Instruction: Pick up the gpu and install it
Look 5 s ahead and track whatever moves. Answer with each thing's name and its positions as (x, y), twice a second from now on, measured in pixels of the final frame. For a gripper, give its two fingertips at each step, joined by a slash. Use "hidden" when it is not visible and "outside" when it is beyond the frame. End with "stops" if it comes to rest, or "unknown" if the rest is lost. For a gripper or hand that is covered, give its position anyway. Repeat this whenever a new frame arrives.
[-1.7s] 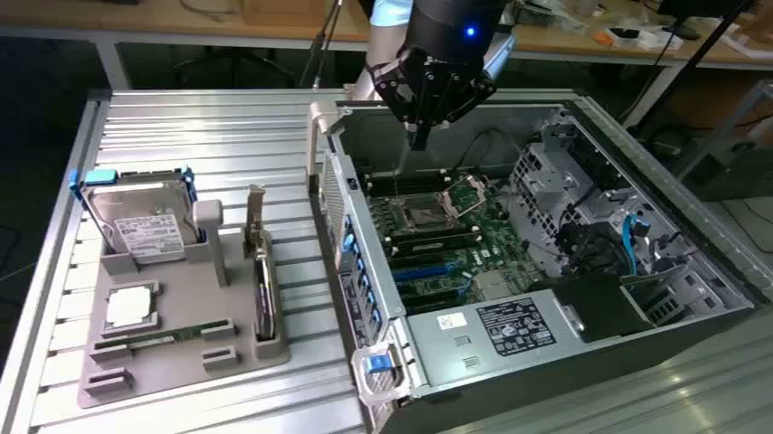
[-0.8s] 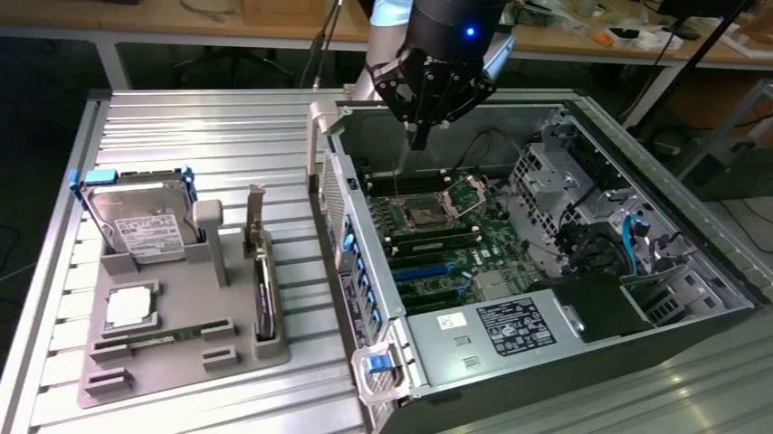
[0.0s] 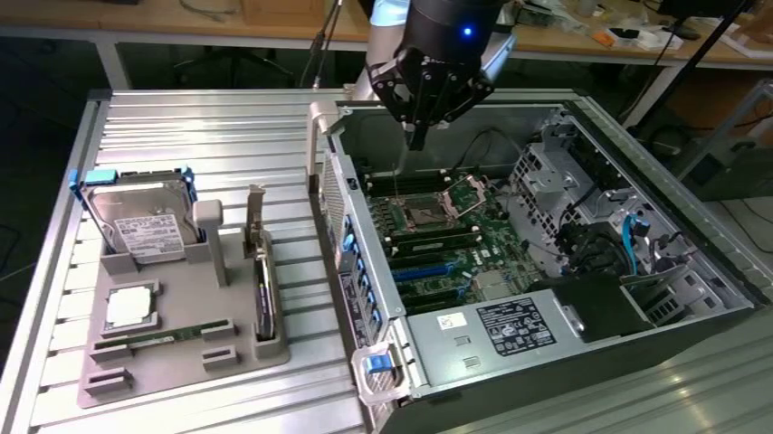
gripper: (414, 143)/(413, 143) (411, 144)/(410, 144) (409, 144)/(408, 144) (407, 144)/(406, 144) (404, 144)/(404, 144) (403, 144)/(402, 144) (401, 144)/(400, 144) stops

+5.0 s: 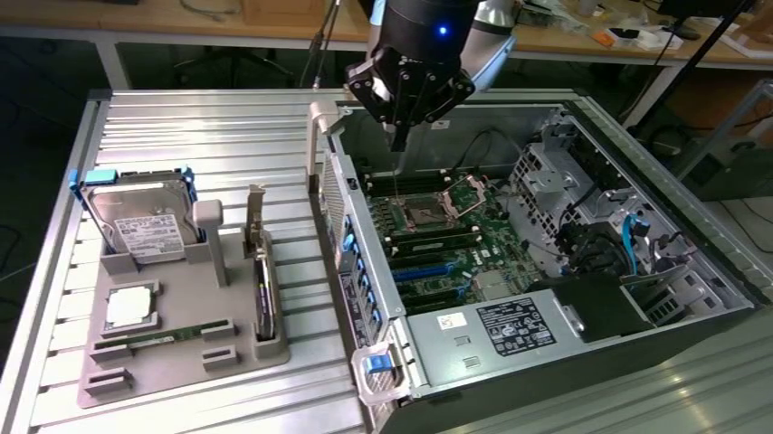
gripper: (396, 145)/(395, 145) (394, 145)/(394, 145) (393, 145)/(392, 145) (391, 145)/(390, 145) (389, 145)/(388, 145) (387, 145)/(386, 145) (384, 145)/(383, 145) (381, 145)/(381, 145) (379, 145)/(378, 145) (376, 146)/(375, 146) (372, 146)/(372, 146)

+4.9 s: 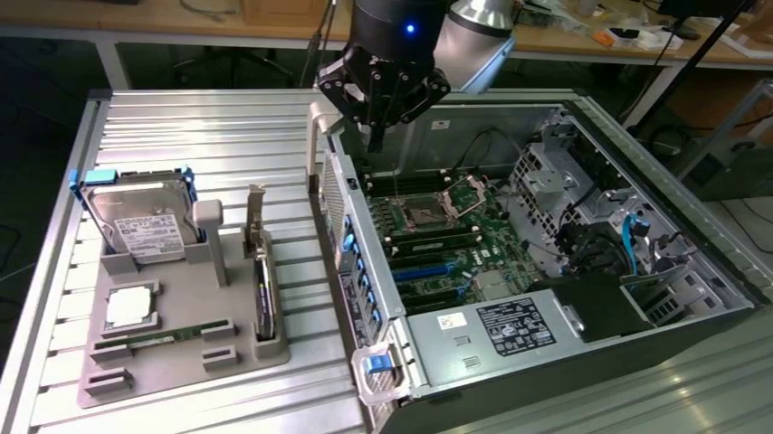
gripper: (373, 146)/(373, 146) (369, 146)/(369, 146) (366, 146)/(365, 146) (362, 147)/(362, 147) (359, 147)/(358, 147) (355, 147)/(354, 147) (351, 148)/(350, 148) (347, 148)/(347, 148) (343, 148)/(343, 148) (338, 148)/(337, 148) (334, 149)/(334, 149)

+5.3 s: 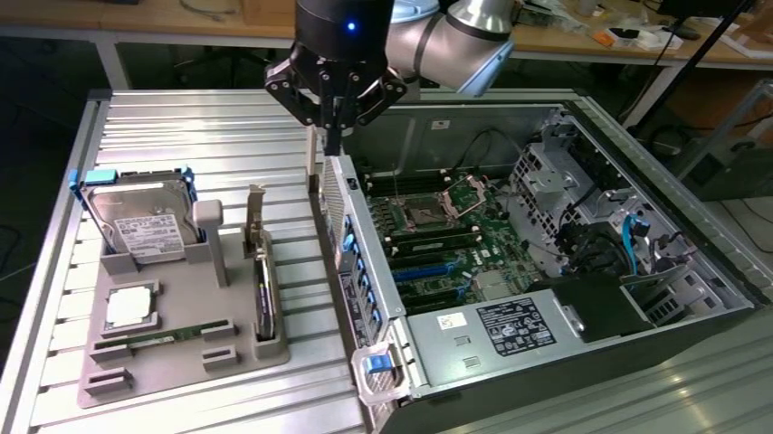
gripper: (333, 149)/(332, 149) (330, 149)/(330, 149) (328, 149)/(327, 149) (325, 149)/(324, 149) (322, 150)/(321, 150) (319, 150)/(318, 150) (316, 150)/(315, 150) (312, 151)/(311, 151) (309, 151)/(308, 151) (306, 151)/(305, 151) (303, 152)/(302, 152)

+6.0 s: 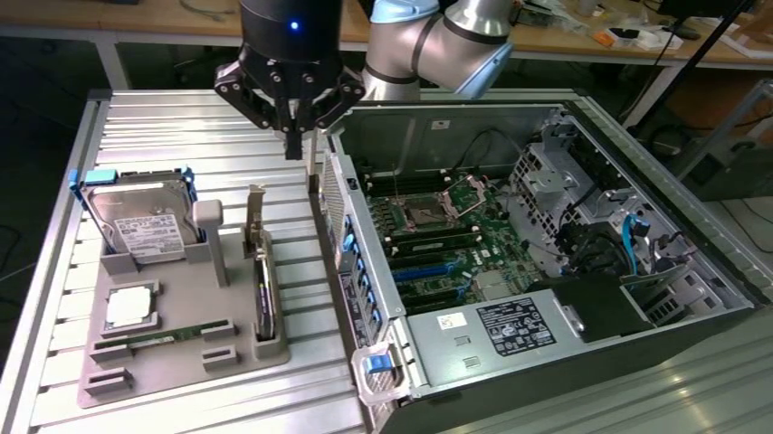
gripper: (295, 152)/(294, 152) (292, 153)/(291, 153) (289, 153)/(289, 153) (286, 153)/(285, 153) (282, 153)/(282, 153) (278, 154)/(277, 154) (273, 154)/(273, 154) (268, 155)/(267, 155) (262, 155)/(262, 155) (258, 155)/(257, 155) (255, 156)/(254, 156)

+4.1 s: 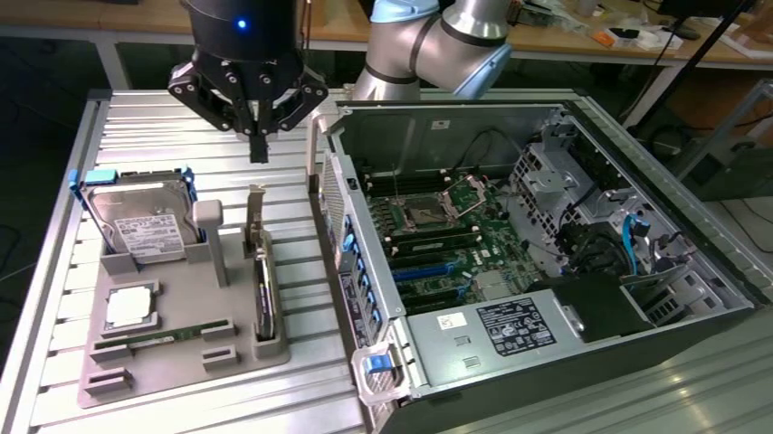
gripper: (262, 155)/(261, 155) (257, 155)/(257, 155) (254, 156)/(253, 156) (249, 156)/(248, 156) (249, 156)/(248, 156) (249, 156)/(248, 156) (265, 155)/(232, 156) (269, 155)/(227, 155) stops

